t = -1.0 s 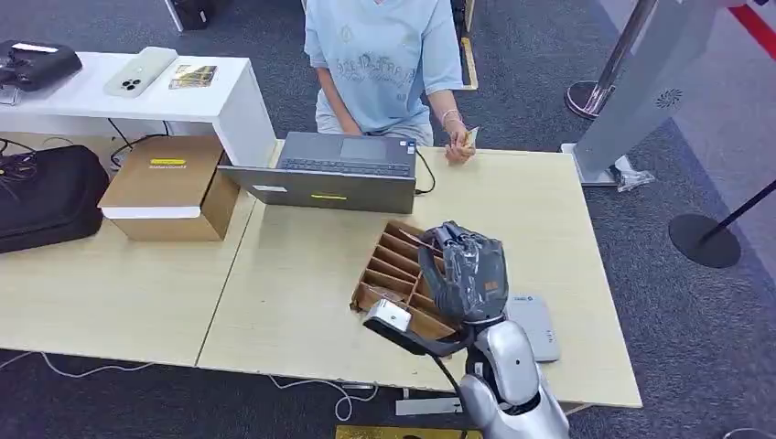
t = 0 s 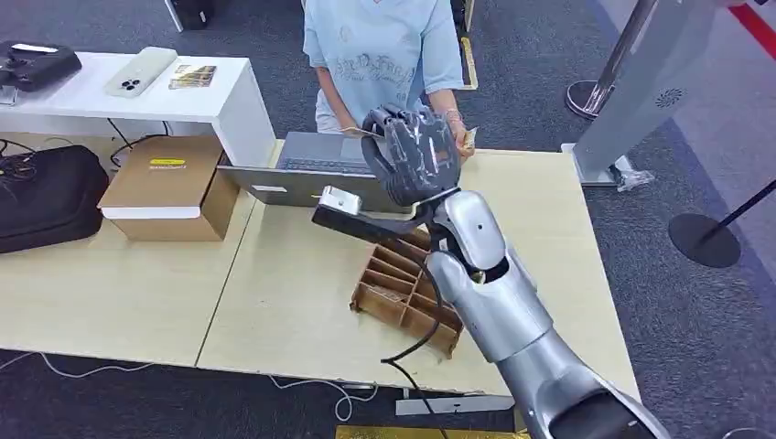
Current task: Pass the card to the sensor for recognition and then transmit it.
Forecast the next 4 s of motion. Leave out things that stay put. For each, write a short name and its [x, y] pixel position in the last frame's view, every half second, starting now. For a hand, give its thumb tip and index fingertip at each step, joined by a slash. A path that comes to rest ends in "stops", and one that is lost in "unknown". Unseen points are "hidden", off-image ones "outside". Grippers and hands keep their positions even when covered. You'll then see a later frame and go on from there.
gold printed card: [364, 132] [375, 119] [385, 105] [401, 97] [423, 96] [445, 96] [445, 100] [445, 104] [445, 108]
pale printed card: [469, 139] hidden hidden hidden hidden [428, 99] [432, 104] [436, 108] [439, 112]
robot hand: [369, 131]/[375, 120] [381, 119]/[384, 107] [393, 108]/[392, 93] [409, 101]/[407, 85] [431, 101]/[432, 85] [453, 101]/[456, 85] [453, 72]/[469, 60] [453, 44]/[483, 35] [452, 21]/[493, 15]
human hand on the right: [462, 147]/[470, 152] [446, 142]/[454, 147] [429, 136]/[438, 142] [420, 127]/[429, 134] [422, 112]/[433, 120] [423, 97]/[436, 107] [426, 102]/[441, 111] [429, 107]/[446, 115] [432, 110]/[450, 118]

